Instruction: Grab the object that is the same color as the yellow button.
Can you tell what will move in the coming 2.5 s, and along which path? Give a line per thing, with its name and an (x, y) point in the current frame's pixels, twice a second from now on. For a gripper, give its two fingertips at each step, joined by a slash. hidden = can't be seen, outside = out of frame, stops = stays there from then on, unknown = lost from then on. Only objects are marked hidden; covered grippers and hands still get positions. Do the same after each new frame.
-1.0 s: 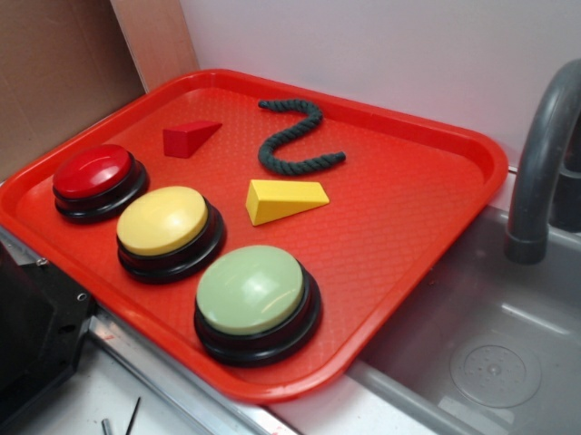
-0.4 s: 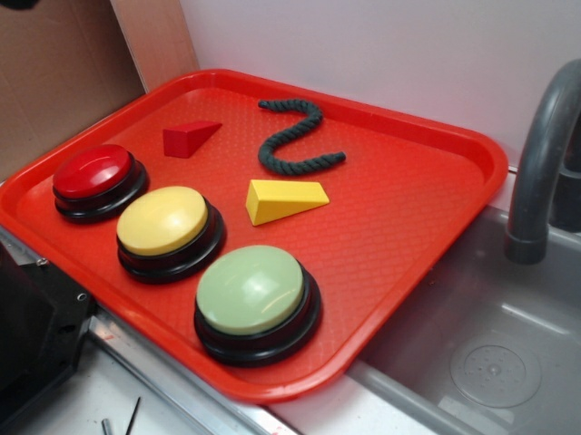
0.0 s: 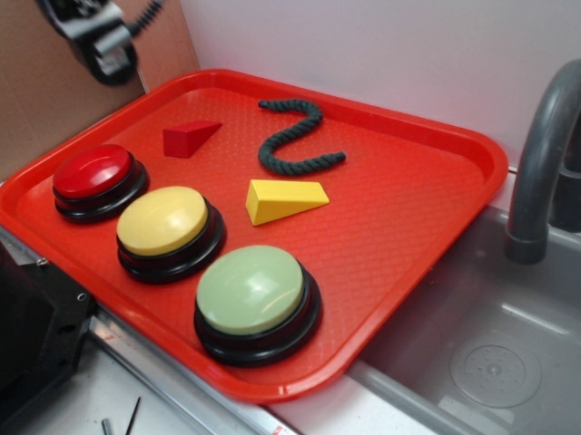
yellow wedge block: (282, 199) (282, 199) (282, 199) (285, 201) (292, 198) (275, 166)
robot's right gripper: (86, 33)/(121, 64) (202, 118)/(237, 162) (247, 170)/(282, 212) (262, 195)/(294, 234) (279, 190)/(302, 218) (262, 142)/(293, 165)

